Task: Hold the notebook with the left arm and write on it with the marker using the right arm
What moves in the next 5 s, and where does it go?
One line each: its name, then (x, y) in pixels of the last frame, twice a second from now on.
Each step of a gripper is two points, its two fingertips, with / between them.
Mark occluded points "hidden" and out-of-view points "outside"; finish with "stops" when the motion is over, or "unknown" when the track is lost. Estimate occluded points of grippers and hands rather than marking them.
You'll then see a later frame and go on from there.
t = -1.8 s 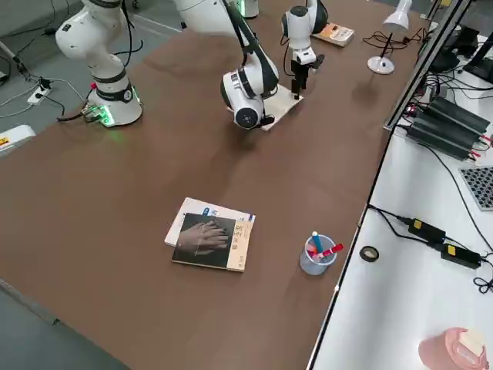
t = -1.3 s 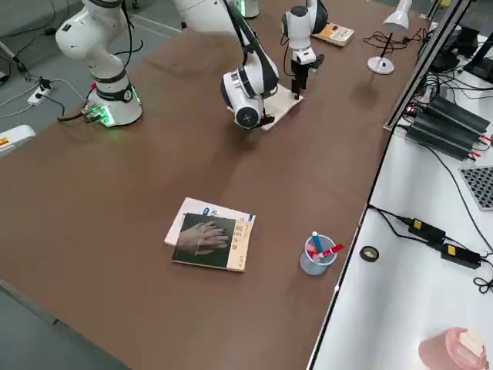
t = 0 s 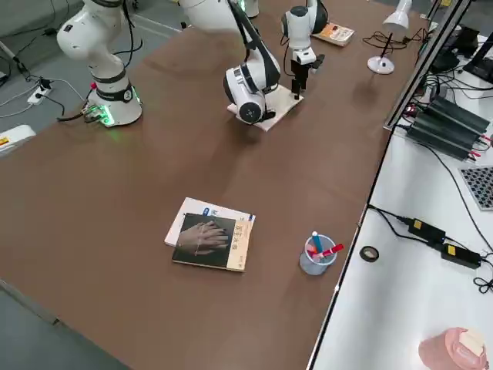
robot's right gripper: (255, 89)/(258, 88) (256, 87)/(259, 86) (256, 86)/(260, 84) (257, 85)/(260, 84) (258, 84)/(261, 83) (258, 84)/(261, 82) (259, 81)/(262, 80) (252, 84)/(255, 82) (241, 96)/(244, 93) (234, 127)/(236, 123) (234, 146)/(235, 142)

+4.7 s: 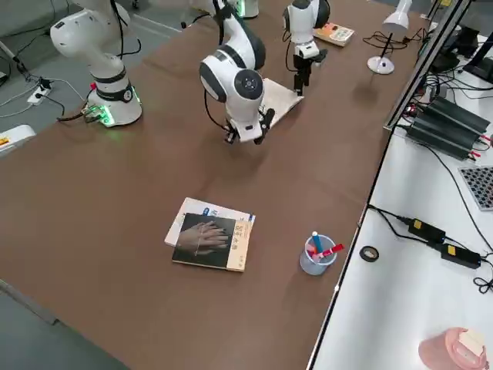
robot's left gripper: (300, 94)/(306, 85) (303, 89)/(310, 79) (314, 76)/(322, 67) (331, 55)/(339, 46) (338, 37)/(346, 29) (347, 15)/(354, 8) outside outside outside outside outside
robot's right gripper: (234, 135)/(235, 131) (233, 152)/(235, 148) (231, 163)/(232, 159) (231, 168)/(233, 164) (231, 170)/(233, 163) (229, 173)/(234, 161) (232, 172)/(237, 160) (253, 158)/(260, 147) (270, 140)/(279, 130) (280, 113)/(289, 103) (270, 75)/(281, 66)

